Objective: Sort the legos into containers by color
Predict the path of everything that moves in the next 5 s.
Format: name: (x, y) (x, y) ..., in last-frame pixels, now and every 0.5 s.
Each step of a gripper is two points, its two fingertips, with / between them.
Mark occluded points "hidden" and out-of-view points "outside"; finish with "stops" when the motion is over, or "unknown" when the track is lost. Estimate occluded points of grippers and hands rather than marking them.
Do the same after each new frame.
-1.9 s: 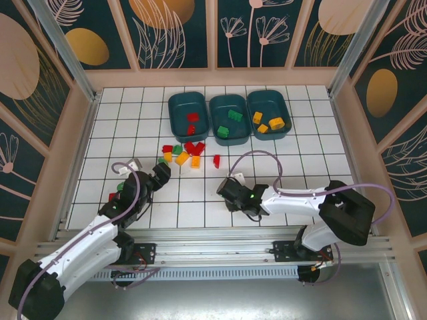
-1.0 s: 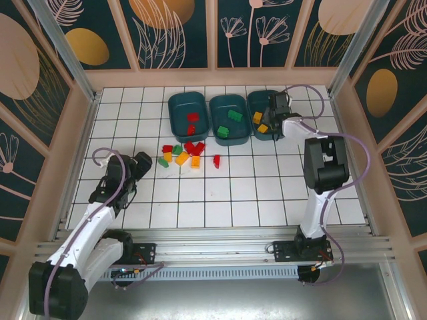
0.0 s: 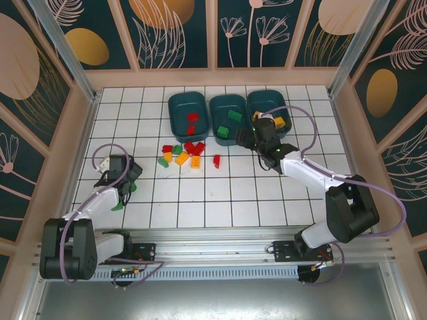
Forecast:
rounded green lego piece: (131, 187) (143, 182) (149, 179) (151, 172) (151, 169) (152, 169) (152, 165) (153, 156) (200, 130) (231, 124) (236, 126)
robot's left gripper: (117, 185)/(132, 168) (133, 177)/(145, 164) (141, 182)/(151, 169) (144, 174)/(151, 164) (140, 168)/(150, 154) (145, 177)/(150, 159) (148, 173)/(152, 162) (147, 162)/(150, 154) (200, 118)/(206, 113) (225, 118)/(236, 113) (201, 128)/(221, 125)
robot's right gripper: (242, 134)/(260, 136) (242, 133)/(260, 136) (243, 139)/(261, 141) (243, 146)/(261, 148) (243, 146)/(260, 148) (243, 146)/(260, 148) (243, 147)/(260, 148) (243, 147)/(260, 149) (248, 148)/(264, 150) (262, 146)/(278, 152) (262, 146)/(278, 151)

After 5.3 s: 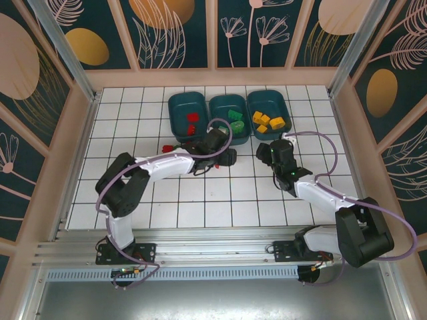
narrow red lego brick: (217, 161) (217, 161) hidden hidden hidden hidden (200, 128) stops
robot's left gripper: (217, 153)/(232, 155) (216, 152)/(226, 152) (209, 158)/(221, 159) (208, 159)/(221, 160) (213, 155)/(218, 155) (191, 110)/(199, 109) (179, 120)/(197, 119) (138, 170)/(159, 159) (137, 176)/(155, 164) (138, 175)/(157, 163) (161, 161)/(179, 157)
robot's right gripper: (264, 147)/(280, 153) (264, 146)/(280, 152) (264, 146)/(280, 152) (264, 146)/(280, 152) (264, 147)/(280, 152) (264, 146)/(280, 152) (258, 147)/(274, 152) (201, 161)/(220, 159) (189, 167)/(206, 165) (197, 161)/(204, 161) (221, 138)/(228, 138)

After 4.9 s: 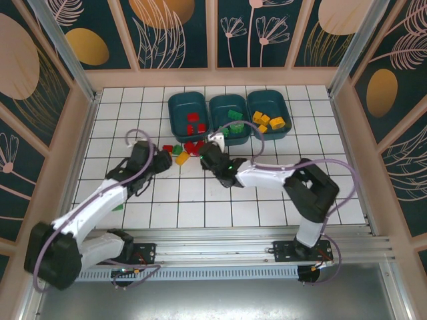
yellow lego brick: (182, 158) hidden hidden hidden hidden hidden (245, 127) (269, 120) hidden (267, 125) (267, 125)
robot's left gripper: (148, 163)/(165, 156) (172, 163)/(190, 163) (176, 162)/(193, 164) (174, 158)/(191, 160) (182, 159)/(192, 160) (199, 166)/(205, 168) (245, 124)/(251, 125) (262, 124)/(270, 125) (259, 114)/(275, 117) (160, 142)/(177, 135) (155, 164)/(165, 156)
robot's right gripper: (207, 153)/(214, 153) (267, 118)/(274, 121) (260, 115)/(276, 120) (255, 143)/(271, 147) (262, 149)/(277, 154) (266, 148)/(281, 154) (276, 149)/(289, 156) (283, 146)/(295, 155) (278, 147)/(291, 155) (260, 151)/(275, 156) (259, 151)/(275, 156)

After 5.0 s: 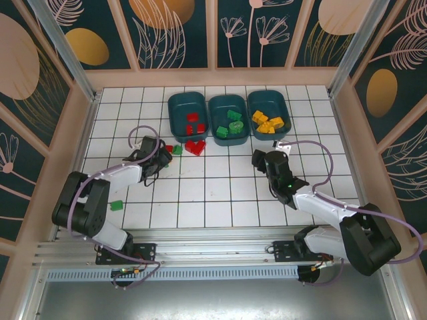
narrow green lego brick: (163, 162) hidden hidden hidden hidden (236, 137) (236, 138) (236, 138) (236, 138) (236, 138) hidden
robot's left gripper: (155, 164)/(165, 156) (161, 162)/(166, 158) (161, 156)/(163, 155) (197, 128)/(199, 127) (231, 119)/(233, 118) (219, 123)/(234, 122) (174, 155)/(191, 153) (164, 159)/(176, 155) (165, 156)/(172, 154) (170, 156)/(175, 155) (252, 128)/(257, 129)
robot's right gripper: (259, 151)/(275, 156) (260, 150)/(275, 155) (259, 151)/(274, 155) (256, 153)/(271, 157) (270, 147)/(284, 154) (268, 148)/(282, 155) (262, 151)/(277, 157) (261, 151)/(276, 157) (261, 151)/(276, 157) (270, 146)/(284, 153) (288, 148)/(301, 159)

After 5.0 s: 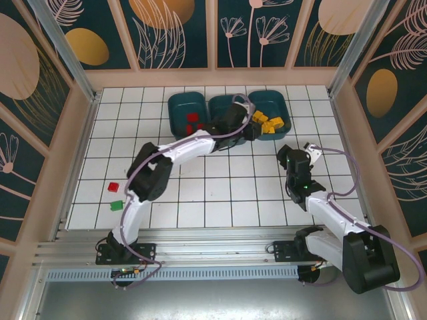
robot's left gripper: (253, 128)/(258, 128) (266, 118)/(272, 119) (254, 112)/(268, 113) (156, 148)/(171, 139) (137, 173)/(152, 160) (137, 181)/(152, 167) (137, 183)/(153, 169) (137, 183)/(153, 169) (139, 183)/(155, 170) (143, 182)/(160, 170) (143, 181)/(161, 169)
robot's right gripper: (288, 148)/(301, 159) (292, 148)/(305, 158) (287, 148)/(300, 158) (217, 153)/(234, 152) (188, 148)/(206, 149) (186, 148)/(204, 147) (190, 148)/(202, 147) (199, 153)/(206, 153) (194, 136)/(201, 135) (187, 114)/(199, 113) (185, 142)/(201, 140)

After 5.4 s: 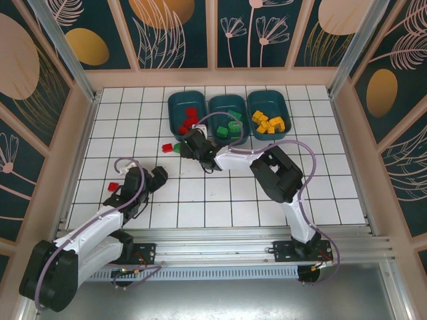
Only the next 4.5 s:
robot's left gripper: (144, 184)/(161, 171) (144, 182)/(161, 170) (146, 171)/(164, 159) (155, 152)/(164, 142) (155, 152)/(166, 144) (160, 148)/(173, 142) (160, 150)/(171, 146) (161, 149)/(168, 147) (162, 127)/(170, 125) (175, 121)/(190, 117)
robot's right gripper: (186, 146)/(201, 146) (185, 143)/(197, 143) (195, 147)/(202, 147) (194, 114)/(205, 114) (193, 120)/(208, 118) (203, 130)/(219, 129) (210, 138)/(226, 137) (212, 139)/(228, 138) (212, 141)/(228, 141) (201, 144)/(218, 143)

